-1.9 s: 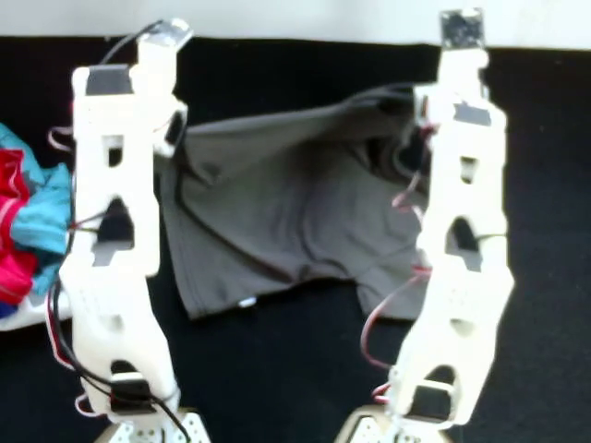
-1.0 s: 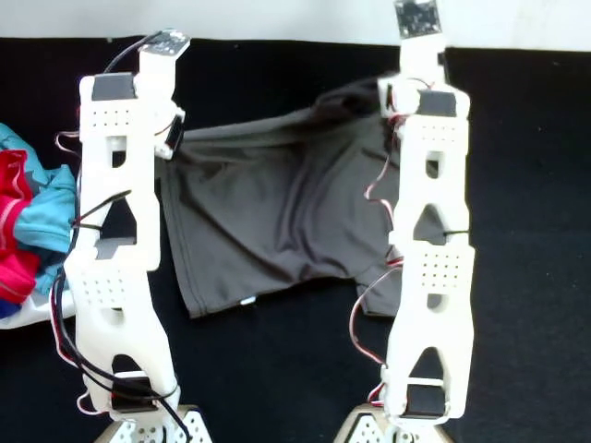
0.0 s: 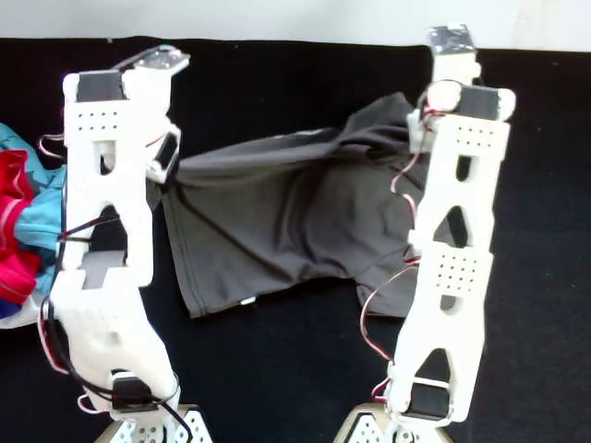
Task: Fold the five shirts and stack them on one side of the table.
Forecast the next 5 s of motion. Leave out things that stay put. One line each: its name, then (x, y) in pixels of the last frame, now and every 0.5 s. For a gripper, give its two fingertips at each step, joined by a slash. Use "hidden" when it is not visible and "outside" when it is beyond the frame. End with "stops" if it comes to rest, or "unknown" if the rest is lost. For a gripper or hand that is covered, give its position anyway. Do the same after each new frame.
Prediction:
dark gray printed T-shirt: (308, 213) (311, 228) (312, 241) (312, 242) (312, 242) (311, 243) (308, 243) (308, 235) (302, 230) stops
left gripper: (173, 186)/(167, 188) (169, 240)/(164, 242) (171, 283)/(165, 285) (176, 294)/(171, 295) (184, 297)/(174, 297) (165, 253)/(147, 252) (189, 238)/(177, 232) (184, 219)/(171, 216) (164, 191)/(152, 189) (167, 216)/(155, 214) (167, 212)/(155, 210)
right gripper: (416, 160)/(424, 161) (427, 218)/(435, 220) (434, 280)/(442, 281) (434, 290)/(442, 292) (435, 289)/(447, 292) (450, 253)/(469, 257) (377, 217)/(393, 215) (424, 196)/(437, 197) (422, 170)/(435, 172) (385, 195)/(398, 195) (416, 182)/(429, 184)

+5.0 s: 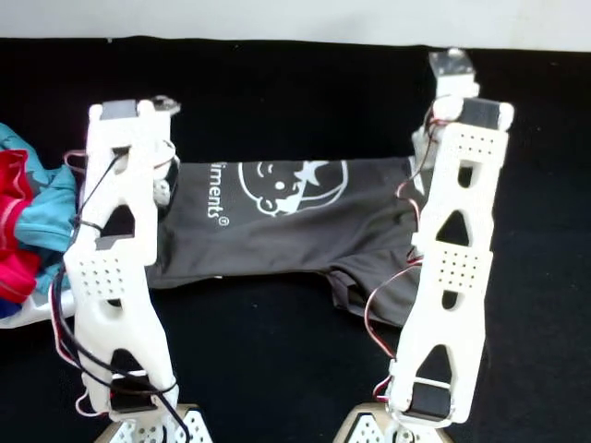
left gripper: (167, 212)/(155, 210) (163, 243)/(152, 241) (162, 263)/(152, 262) stops
right gripper: (416, 182)/(429, 184) (414, 185)/(427, 187) (399, 241)/(412, 241) (416, 269)/(429, 270) (427, 263)/(440, 264) (397, 291)/(409, 290) (431, 284)/(443, 285) (428, 267)/(440, 268) (429, 249)/(441, 251) (436, 236)/(448, 239) (433, 240)/(446, 243)

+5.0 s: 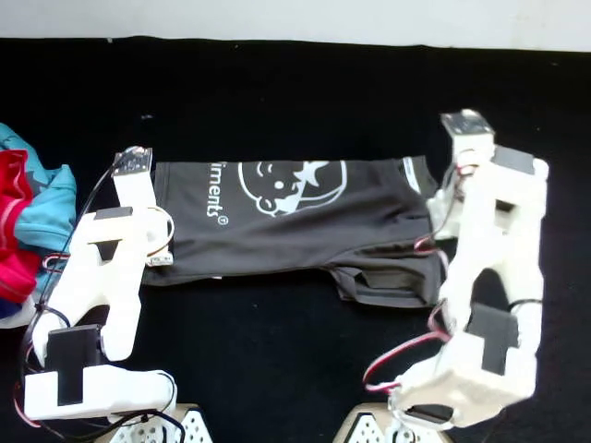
dark gray printed T-shirt: (300, 224) (300, 224) (300, 227) (300, 228) (300, 228) (300, 229) (299, 225) (290, 215) (286, 208) stops
right gripper: (433, 240)/(446, 243) (377, 284)/(392, 281) (363, 305)/(381, 301) (356, 307)/(379, 302) (350, 309)/(376, 303) (365, 322)/(389, 313) (385, 298)/(397, 294) (396, 245)/(405, 244) (398, 193)/(406, 193) (396, 184)/(406, 184) (393, 202)/(406, 202)

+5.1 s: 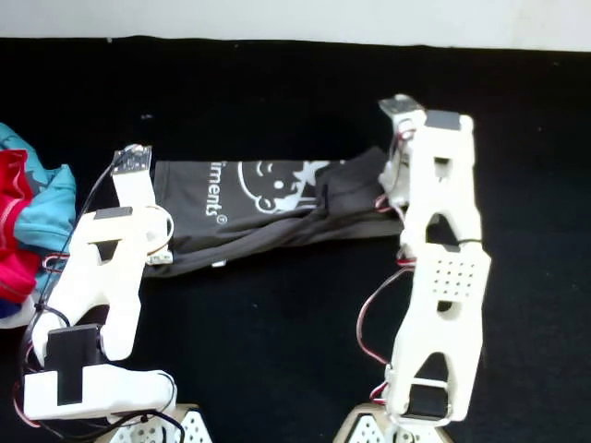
dark gray printed T-shirt: (286, 207) (286, 207) (286, 207) (286, 207) (286, 208) (284, 208) (284, 208) (284, 209) (284, 209) (284, 210) (266, 215)
left gripper: (159, 266)/(150, 265) (159, 266)/(150, 265) (159, 266)/(150, 265) (159, 266)/(150, 265) (157, 231)/(150, 253) (153, 178)/(151, 228) (155, 181)/(156, 217) (159, 192)/(166, 219) (166, 198)/(171, 219) (167, 209)/(169, 221) (131, 213)/(130, 220)
right gripper: (392, 206)/(406, 206) (374, 204)/(389, 204) (295, 202)/(308, 198) (283, 215)/(297, 211) (301, 205)/(317, 200) (358, 204)/(380, 200) (401, 256)/(430, 254) (423, 274)/(457, 276) (424, 277)/(458, 280) (426, 279)/(459, 281) (420, 303)/(453, 306)

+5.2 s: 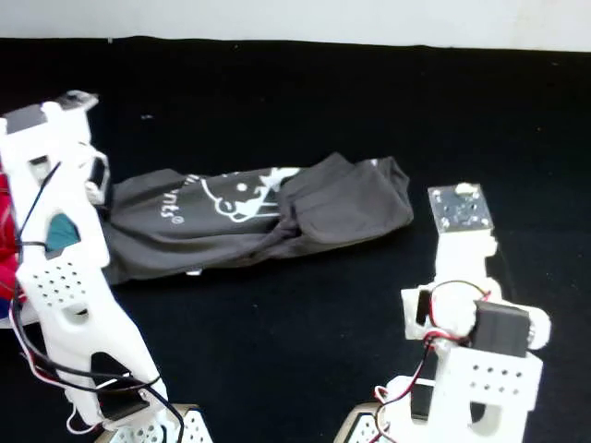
dark gray printed T-shirt: (254, 218) (254, 217) (259, 215) (284, 213) (306, 214) (306, 215) (306, 215) (312, 215) (317, 215) stops
left gripper: (108, 211)/(105, 218) (154, 187)/(150, 192) (213, 168)/(208, 172) (316, 176)/(310, 178) (376, 185)/(370, 186) (380, 178)/(362, 198) (253, 176)/(236, 195) (288, 200)/(273, 213) (323, 223)/(309, 232) (302, 230)/(290, 237) (310, 203)/(295, 217)
right gripper: (416, 319)/(448, 322) (420, 329)/(447, 331) (424, 337)/(447, 339) stops

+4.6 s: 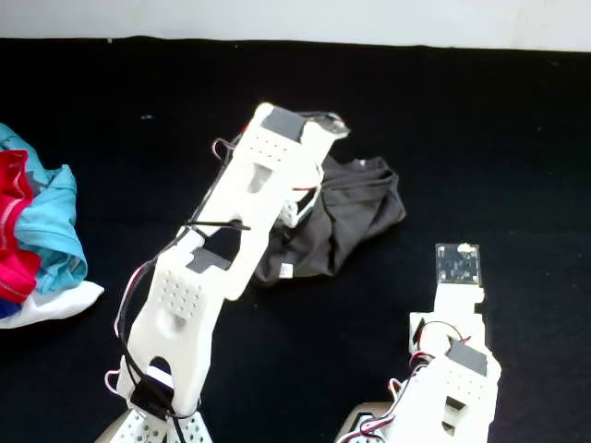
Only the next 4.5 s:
left gripper: (295, 231)/(284, 237) (314, 197)/(298, 211) (290, 174)/(273, 184) (366, 226)/(350, 237) (356, 228)/(342, 236) (356, 215)/(340, 224) (375, 224)/(363, 232) (387, 229)/(375, 238) (373, 217)/(358, 227) (377, 220)/(363, 229)

